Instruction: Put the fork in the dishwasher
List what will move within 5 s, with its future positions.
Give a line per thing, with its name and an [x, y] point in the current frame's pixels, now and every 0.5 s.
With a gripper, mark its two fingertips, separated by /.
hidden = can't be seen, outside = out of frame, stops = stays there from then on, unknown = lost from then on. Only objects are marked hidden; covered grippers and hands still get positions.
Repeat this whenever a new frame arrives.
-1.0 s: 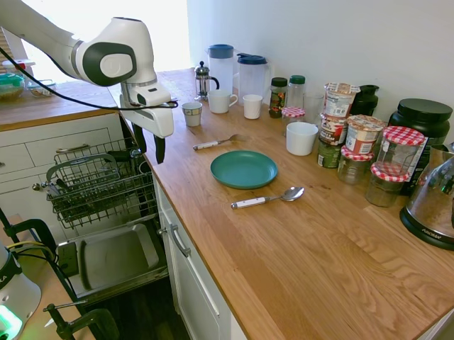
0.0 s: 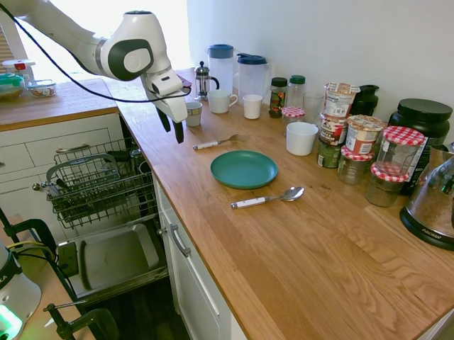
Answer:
white-handled fork: [220, 142] [220, 142] [220, 142] [220, 142] [219, 142] [218, 141] [216, 140] [199, 124] [133, 120] [76, 131] [51, 148]
gripper: [182, 140]/[171, 130] [202, 142]/[193, 132] [213, 147]/[205, 139] [214, 148]/[206, 139] [212, 146]/[205, 139] [210, 144]/[206, 141] [208, 142]/[207, 142] [186, 125]/[185, 124] [125, 121]/[124, 121] [69, 129]/[68, 128] [37, 146]/[36, 145]

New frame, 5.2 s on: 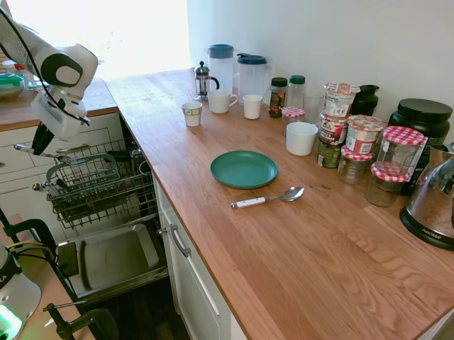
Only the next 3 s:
white-handled fork: [48, 155] [56, 161] [64, 167] [72, 173] [80, 178] [88, 184] [94, 188]
gripper: [37, 151]/[36, 150] [53, 154]/[53, 153] [61, 162]/[60, 161] [65, 168]/[64, 167] [76, 172]/[75, 171] [77, 174]/[76, 173] [79, 176]/[77, 173]

